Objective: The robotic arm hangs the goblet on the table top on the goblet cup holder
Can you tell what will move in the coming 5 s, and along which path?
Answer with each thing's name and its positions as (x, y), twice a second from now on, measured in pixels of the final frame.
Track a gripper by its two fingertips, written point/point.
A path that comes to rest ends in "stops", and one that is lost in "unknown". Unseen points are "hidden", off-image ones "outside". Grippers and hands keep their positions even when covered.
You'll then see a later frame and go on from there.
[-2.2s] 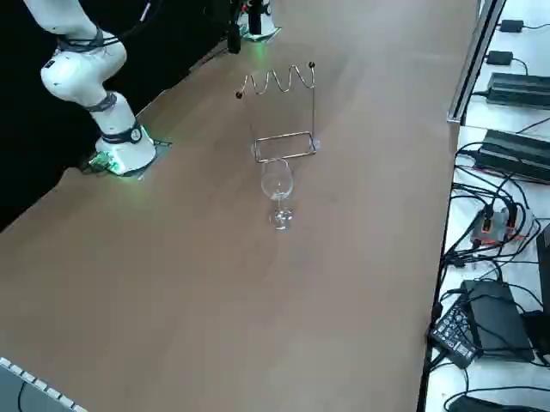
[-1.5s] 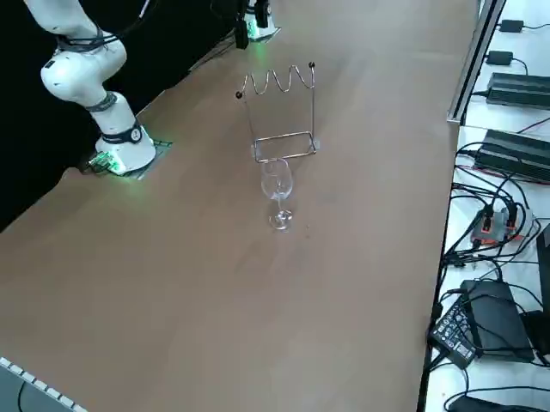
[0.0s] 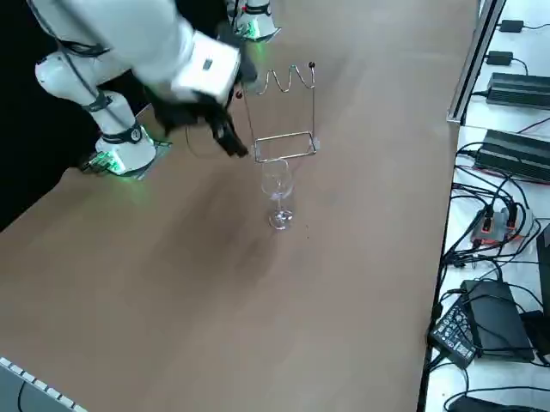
black two-finger gripper: (244, 155)/(235, 142) (251, 193)/(233, 180) (259, 211)/(237, 199) (269, 211)/(246, 199) (279, 211)/(254, 198) (286, 210)/(262, 199) (291, 209)/(269, 199) (295, 208)/(273, 200) stops

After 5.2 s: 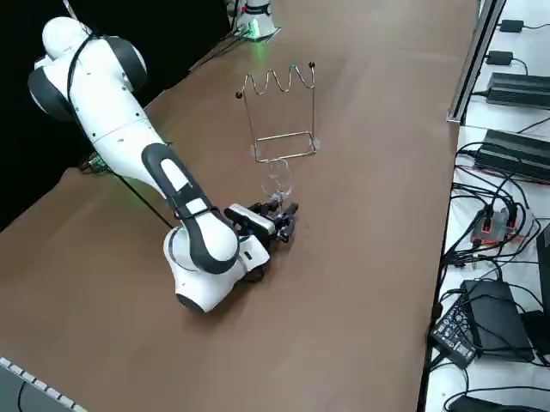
clear glass goblet: (278, 191) (278, 191) (278, 191) (279, 191) (280, 191) (283, 191) (293, 183) (303, 175) (315, 150) (327, 124) (331, 115)
black two-finger gripper: (297, 205)/(277, 203) (295, 206)/(277, 203) (294, 206)/(277, 203) (293, 205)/(280, 203) (292, 205)/(282, 202) (291, 203)/(284, 202) (300, 194)/(292, 191) (308, 185)/(300, 181) (310, 158)/(304, 154) (312, 131)/(308, 126) (311, 116)/(310, 111)

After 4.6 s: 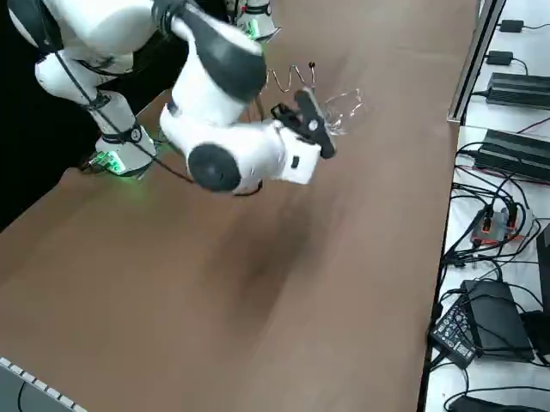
clear glass goblet: (330, 118) (332, 115) (333, 111) (330, 114) (325, 117) (321, 118) (317, 114) (312, 109) (310, 107) (309, 105) (307, 103)
black two-finger gripper: (313, 124)/(309, 119) (311, 113)/(310, 108) (308, 102)/(310, 97) (308, 98)/(312, 94) (308, 96)/(313, 93) (308, 95)/(315, 93) (305, 92)/(311, 90) (302, 88)/(308, 87) (300, 86)/(306, 85) stops

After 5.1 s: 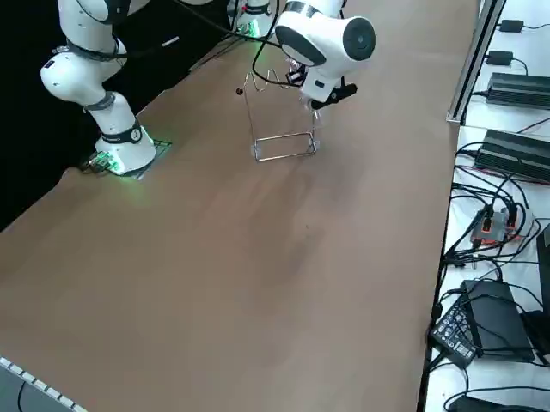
clear glass goblet: (307, 102) (305, 104) (304, 106) (303, 106) (302, 107) (300, 108) stops
black two-finger gripper: (297, 82)/(303, 81) (296, 84)/(302, 83) (295, 86)/(302, 84) (295, 87)/(302, 85) (294, 87)/(302, 86) (290, 86)/(305, 83) (287, 84)/(310, 79) (289, 81)/(311, 70) (285, 84)/(305, 62) (275, 82)/(293, 55) (258, 73)/(275, 49)

